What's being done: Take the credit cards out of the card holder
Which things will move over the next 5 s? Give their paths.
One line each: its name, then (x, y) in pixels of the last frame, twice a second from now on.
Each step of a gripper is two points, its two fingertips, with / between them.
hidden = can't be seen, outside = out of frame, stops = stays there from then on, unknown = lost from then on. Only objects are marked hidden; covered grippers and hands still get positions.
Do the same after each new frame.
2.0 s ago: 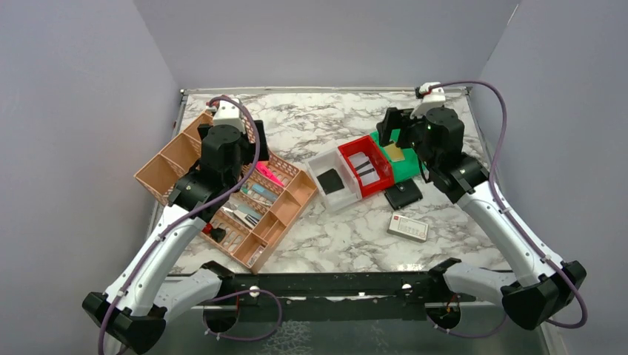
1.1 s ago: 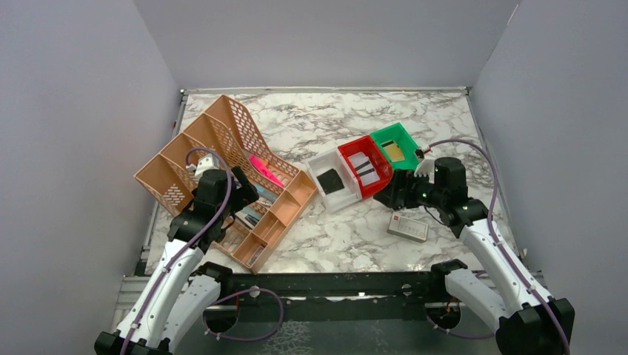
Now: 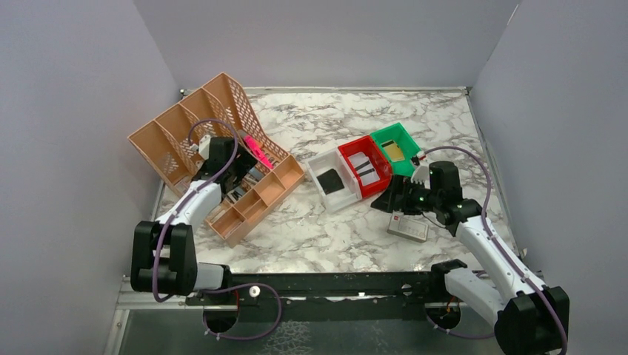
orange mesh desk organizer: (214, 157) (211, 153) (211, 153) (211, 153) (213, 150) (216, 143) (218, 140) (216, 131) (210, 118) stops
robot's left gripper: (234, 178)/(251, 159) (232, 169)/(248, 149) (243, 173)/(264, 158) (270, 186)/(294, 175) (282, 154)/(306, 148) (289, 134)/(314, 129) (256, 195)/(280, 183) (249, 191)/(271, 176) (236, 168)/(256, 154) (240, 167)/(262, 156) (235, 177)/(260, 168)
robot's right gripper: (373, 204)/(392, 206) (372, 205)/(391, 208) (371, 205)/(390, 209) (370, 207)/(389, 210) (369, 208)/(388, 212) (369, 208)/(387, 212) (368, 208)/(386, 211) (368, 208)/(386, 212) (371, 207)/(390, 211) (390, 187)/(415, 195) (367, 211)/(384, 216)

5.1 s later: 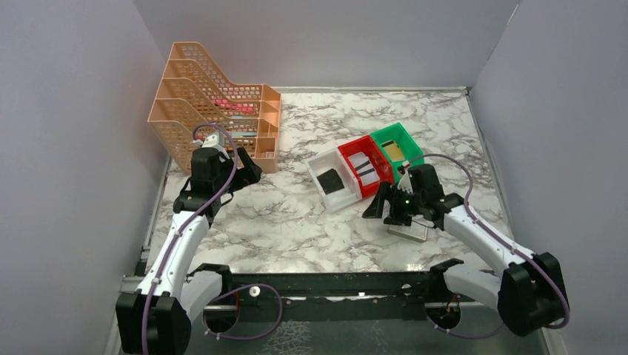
white plastic bin: (333, 181) (333, 181) (333, 181) (333, 181) (333, 181) (333, 181) (331, 181) (311, 181) (302, 180) (297, 179) (295, 178)
red plastic bin: (366, 166) (366, 166) (366, 166) (366, 166) (366, 166) (366, 166) (363, 166) (347, 172) (340, 175) (335, 176) (334, 177)
green plastic bin: (397, 152) (397, 152) (397, 152) (397, 152) (397, 152) (397, 152) (396, 151) (383, 164) (377, 170) (374, 173) (373, 175)
small white box: (408, 228) (434, 230) hidden hidden hidden (452, 163) stops
black card holder: (403, 194) (403, 194) (403, 194) (403, 194) (403, 193) (403, 193) (403, 193) (406, 202) (407, 205) stops
robot's right gripper: (365, 214)/(383, 221) (394, 198)/(418, 211) (404, 217)/(426, 237) (418, 205)/(437, 226) (433, 160)/(452, 178) (428, 132)/(451, 145) (399, 140)/(418, 147) (384, 159)/(402, 163) (378, 176)/(398, 181) (403, 190)/(424, 199) (405, 197)/(419, 207)

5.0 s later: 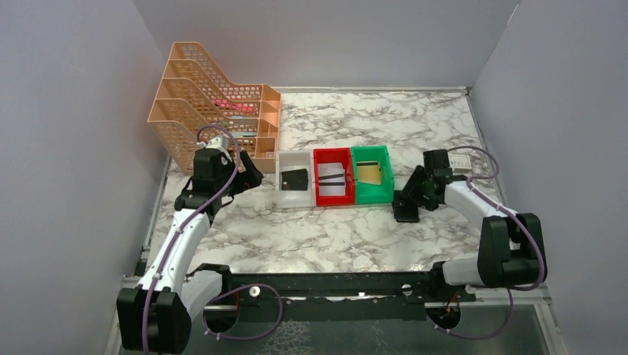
black card holder: (406, 206) (401, 221) (383, 233) (335, 256) (331, 255) (334, 255) (331, 254) (328, 253) (324, 252) stops
robot's left gripper: (236, 182)/(261, 174) (237, 181)/(262, 173) (239, 183)/(264, 175) (272, 202)/(293, 199) (304, 251)/(323, 254) (322, 254)/(333, 256) (322, 253)/(330, 254) (313, 250)/(324, 252) (308, 247)/(316, 248) (294, 239)/(299, 239) (307, 241)/(321, 246)
robot's right gripper: (404, 195)/(419, 204) (408, 216)/(419, 227) (388, 229)/(400, 237) (340, 251)/(354, 256) (331, 245)/(345, 248) (330, 246)/(343, 247) (337, 247)/(341, 247) (334, 246)/(337, 246) (329, 245)/(332, 245) stops

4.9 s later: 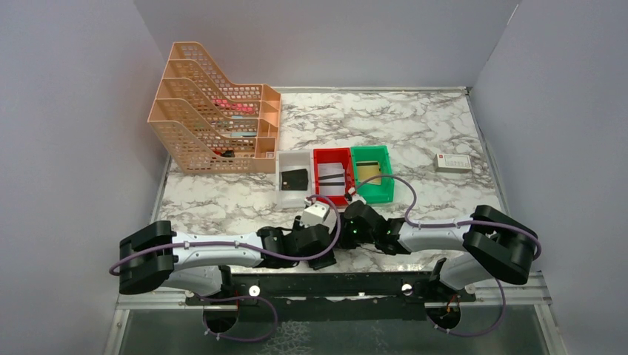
black card holder: (319, 251) (319, 251) (318, 250) (317, 250) (317, 250) (318, 249) (320, 251) (329, 250) (333, 250) (329, 251) (319, 250)
robot's left gripper: (308, 241)/(321, 246) (309, 247)/(318, 251) (307, 244)/(315, 247) (302, 240)/(308, 241) (293, 238)/(303, 239) (291, 246)/(302, 247) (301, 245)/(301, 245) (320, 235)/(320, 235) (334, 228)/(335, 228) (307, 233)/(307, 233) (287, 242)/(287, 242)
robot's right gripper: (327, 244)/(330, 244) (327, 244)/(330, 245) (327, 244)/(329, 244) (326, 244)/(328, 244) (326, 243)/(328, 243) (326, 243)/(328, 243) (328, 245)/(331, 245) (344, 236)/(361, 235) (358, 240)/(377, 241) (341, 257)/(355, 257) (329, 257)/(340, 256)

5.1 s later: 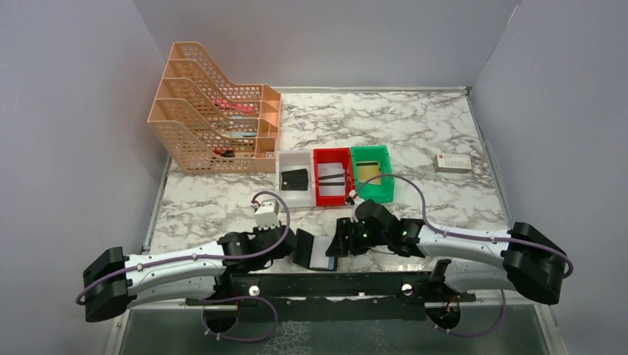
robot's right gripper: (326, 254)/(337, 252) (322, 245)/(334, 238) (325, 254)/(339, 251) (326, 255)/(337, 254) (323, 259)/(333, 258) (321, 259)/(331, 258) (316, 253)/(326, 252) (301, 252)/(311, 250) (302, 250)/(314, 247) (315, 252)/(330, 250) (313, 252)/(329, 249)

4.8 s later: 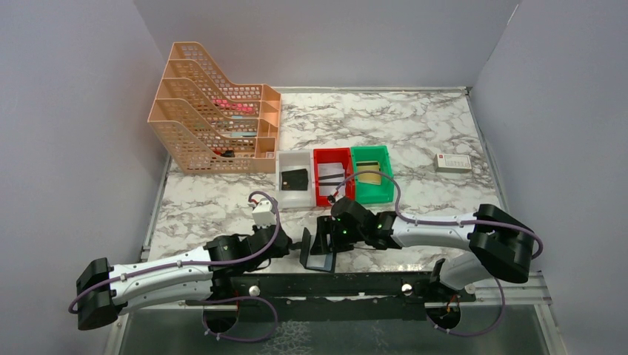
black card holder: (318, 251) (318, 251) (318, 251) (318, 251) (315, 251) (316, 252) (316, 252) (316, 248) (338, 241) (354, 239) (351, 241)
robot's left gripper: (290, 239)/(290, 239) (289, 240)/(290, 240) (289, 241)/(289, 241) (289, 241)/(289, 241) (289, 242)/(290, 242) (292, 243)/(292, 243) (293, 242)/(293, 242) (293, 241)/(293, 241) (285, 241)/(301, 240) (282, 241)/(300, 241) (272, 238)/(289, 234)
robot's right gripper: (312, 252)/(327, 250) (313, 252)/(330, 250) (313, 251)/(329, 248) (314, 252)/(331, 250) (308, 250)/(323, 248) (300, 249)/(313, 246) (300, 247)/(312, 247) (308, 243)/(308, 243) (330, 236)/(330, 236) (349, 231)/(349, 231) (321, 247)/(326, 245)

